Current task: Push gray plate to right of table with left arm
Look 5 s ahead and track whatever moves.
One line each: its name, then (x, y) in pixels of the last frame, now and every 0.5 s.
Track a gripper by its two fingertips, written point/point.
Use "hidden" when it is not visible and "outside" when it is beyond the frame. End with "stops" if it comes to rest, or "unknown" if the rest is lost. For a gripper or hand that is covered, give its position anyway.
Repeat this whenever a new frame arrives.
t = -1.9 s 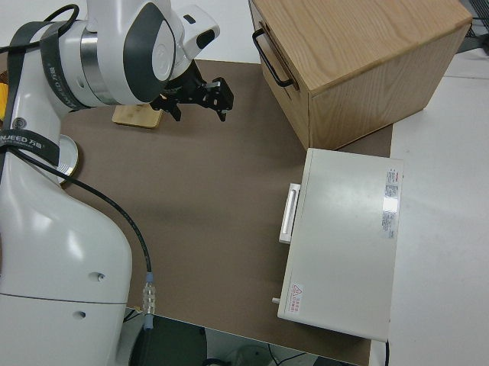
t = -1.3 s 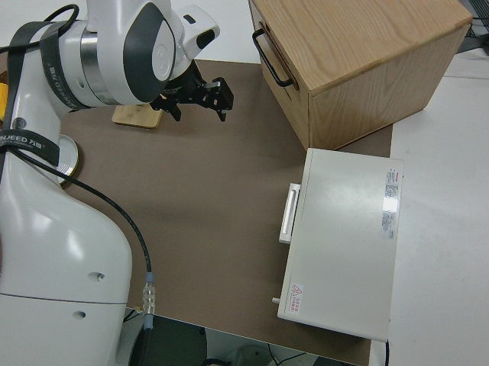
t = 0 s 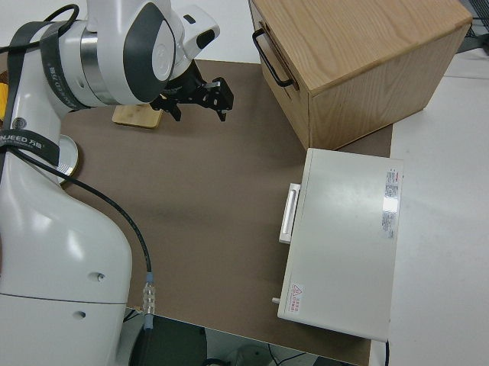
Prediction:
left gripper: (29, 154)/(29, 149) (28, 155)/(28, 151) (27, 156)/(27, 152) (26, 157)/(26, 153) (25, 158)/(25, 154) (24, 160)/(24, 155) (24, 161)/(24, 156) (24, 161)/(24, 157) (26, 162)/(26, 158) (28, 163)/(28, 158) (34, 164)/(34, 160)

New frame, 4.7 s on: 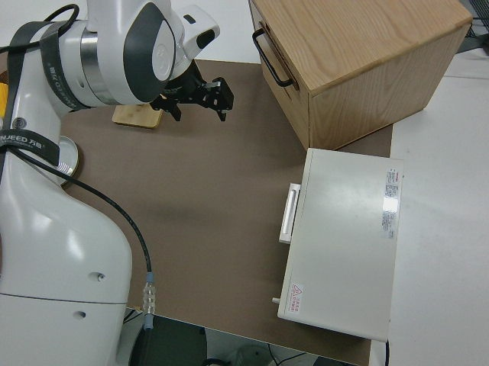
gray plate: (53, 162) (61, 166) (70, 170) (85, 176) (102, 182) (113, 187) (131, 194) (159, 202) (175, 207) (178, 209) (180, 210)
left gripper: (28, 163)/(28, 159) (37, 165)/(37, 160) (45, 167)/(45, 162) (60, 170)/(60, 166) (77, 175)/(77, 171) (88, 182)/(88, 177) (106, 190)/(106, 186) (135, 204)/(134, 199) (153, 210)/(152, 206) (162, 212)/(161, 208) (168, 213)/(167, 209)

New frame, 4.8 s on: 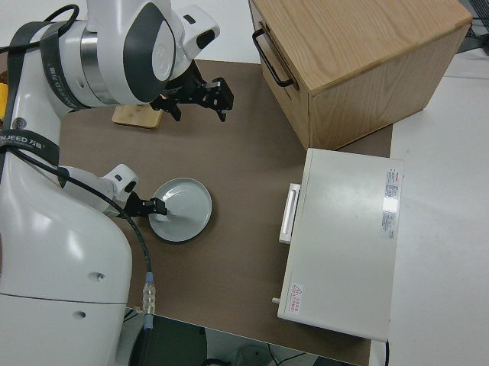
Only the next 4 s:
left gripper: (167, 213)/(167, 209) (168, 212)/(167, 208) (157, 205)/(157, 201) (135, 194)/(135, 189) (101, 182)/(101, 177) (67, 170)/(67, 166) (46, 162)/(46, 157) (37, 157)/(37, 152) (32, 154)/(32, 149)

